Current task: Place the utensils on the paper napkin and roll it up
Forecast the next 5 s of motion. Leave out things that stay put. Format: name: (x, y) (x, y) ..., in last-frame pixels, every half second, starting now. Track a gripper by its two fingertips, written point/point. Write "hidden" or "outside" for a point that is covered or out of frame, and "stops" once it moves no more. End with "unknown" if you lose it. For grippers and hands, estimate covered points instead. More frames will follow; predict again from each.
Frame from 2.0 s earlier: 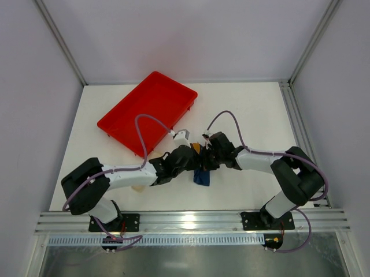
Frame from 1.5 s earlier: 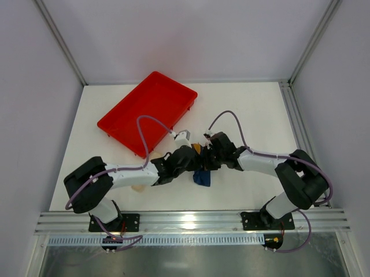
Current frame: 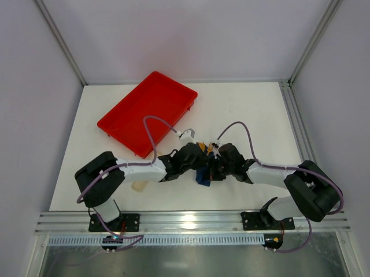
blue paper napkin: (204, 170) (205, 170) (205, 170) (206, 170) (206, 170) (206, 170) (206, 170) (207, 169) (207, 168) (209, 166) (211, 164)
robot's left gripper: (209, 159)/(209, 159) (210, 160)/(210, 160) (211, 160)/(211, 160) (213, 162)/(213, 162) (217, 163)/(217, 163) (215, 164)/(215, 164) (212, 162)/(212, 162) (213, 161)/(213, 161) (215, 159)/(215, 159) (216, 158)/(216, 158) (218, 156)/(218, 156)
robot's right gripper: (202, 179)/(202, 179) (204, 178)/(204, 178) (211, 167)/(214, 167) (211, 164)/(214, 165) (211, 164)/(211, 164) (211, 165)/(212, 165) (213, 166)/(216, 167) (214, 167)/(216, 168) (211, 164)/(213, 164) (213, 163)/(215, 163) (217, 160)/(219, 161)

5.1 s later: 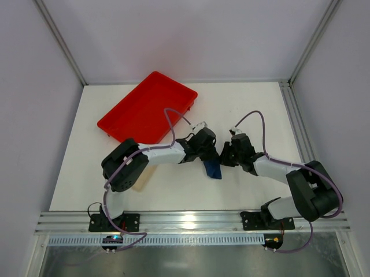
blue paper napkin: (212, 164) (204, 161) (203, 159) (204, 159) (204, 159) (205, 159) stops
robot's left gripper: (218, 156)/(218, 156) (210, 156)/(210, 156) (209, 154)/(209, 154) (210, 154)/(210, 154) stops
robot's right gripper: (217, 161)/(219, 161) (208, 165)/(210, 165) (208, 165)/(212, 166) (202, 160)/(207, 162) (201, 159)/(205, 160) (201, 161)/(202, 162) (204, 167)/(204, 167) (205, 168)/(208, 168) (201, 163)/(207, 163) (199, 160)/(206, 160) (203, 161)/(206, 162)

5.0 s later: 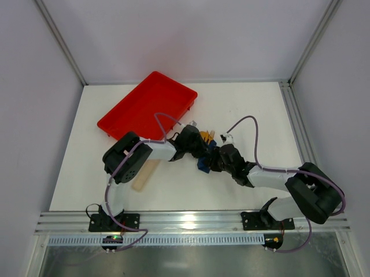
robot's left gripper: (212, 152)/(212, 152) (212, 152)/(212, 152) (212, 152)/(212, 152) (212, 152)/(212, 152) (213, 152)/(213, 152) (214, 154)/(214, 154) (215, 155)/(215, 155) (217, 157)/(217, 157) (220, 159)/(221, 159) (218, 157)/(219, 157) (216, 155)/(218, 154)
robot's right gripper: (203, 161)/(206, 162) (203, 162)/(209, 163) (202, 161)/(209, 162) (203, 161)/(207, 162) (209, 165)/(209, 165) (208, 165)/(209, 165) (219, 151)/(223, 153) (217, 150)/(219, 151) (215, 149)/(216, 149) (217, 147)/(223, 149) (211, 163)/(218, 164)

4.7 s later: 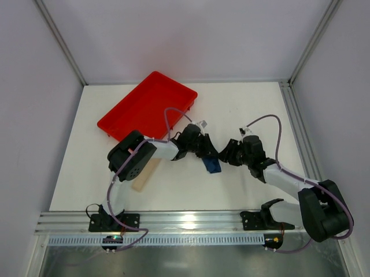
blue paper napkin: (209, 158) (209, 156) (209, 156) (207, 156) (207, 156) (208, 156) (209, 157) (211, 158) (212, 159) (213, 161) (211, 167)
orange fork: hidden hidden hidden hidden (205, 149) (207, 150) (208, 150) (209, 151) (211, 151) (212, 154) (212, 158)
robot's left gripper: (216, 155)/(218, 155) (216, 154)/(218, 154) (216, 154)/(217, 154) (215, 154)/(217, 153) (205, 144)/(211, 142) (195, 154)/(201, 153) (198, 157)/(204, 156) (208, 158)/(213, 157) (211, 159)/(216, 158) (212, 162)/(217, 162) (211, 167)/(216, 167)
robot's right gripper: (217, 156)/(223, 157) (208, 164)/(215, 164) (207, 164)/(214, 163) (214, 164)/(214, 164) (213, 165)/(213, 165) (212, 165)/(212, 165) (209, 166)/(209, 166) (210, 165)/(212, 166) (214, 158)/(217, 160) (220, 154)/(224, 155) (216, 162)/(223, 166)

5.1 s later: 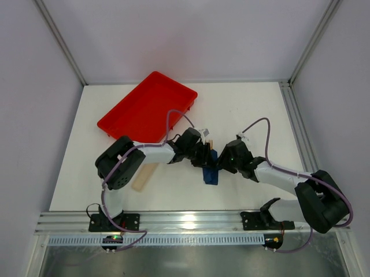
orange fork: (212, 159) (211, 159) (210, 159) (210, 160) (211, 160) (213, 162) (213, 162) (213, 162) (213, 162) (216, 163) (218, 164)
orange spoon: hidden hidden hidden hidden (207, 160) (209, 162) (209, 162) (210, 162) (210, 162) (213, 162) (214, 163)
robot's left gripper: (211, 168)/(215, 167) (210, 167)/(215, 167) (209, 168)/(214, 168) (208, 169)/(213, 169) (212, 172)/(212, 172) (212, 181)/(212, 181) (212, 182)/(213, 182) (212, 182)/(213, 182) (213, 182)/(216, 183) (209, 186)/(212, 186) (218, 170)/(221, 171)
robot's right gripper: (215, 162)/(222, 166) (216, 164)/(222, 170) (219, 168)/(219, 168) (221, 166)/(221, 166) (222, 166)/(222, 166) (225, 167)/(227, 168) (223, 159)/(226, 160) (217, 171)/(219, 172) (216, 170)/(218, 171) (217, 172)/(220, 172) (219, 172)/(221, 173)

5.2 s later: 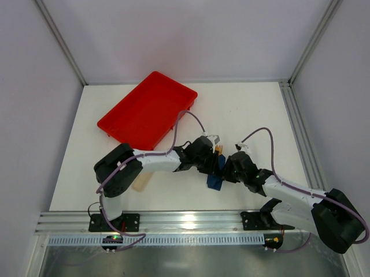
robot's left gripper: (216, 173)/(220, 174) (214, 174)/(218, 175) (220, 163)/(228, 165) (210, 167)/(218, 170) (212, 169)/(213, 169) (214, 172)/(214, 172) (215, 173)/(215, 173) stops
robot's right gripper: (219, 173)/(222, 174) (226, 164)/(229, 166) (230, 163)/(233, 165) (230, 165)/(233, 166) (223, 166)/(226, 167) (218, 165)/(220, 166) (214, 164)/(216, 165) (214, 165)/(216, 166) (218, 157)/(221, 158) (211, 161)/(212, 161) (210, 162)/(213, 162)

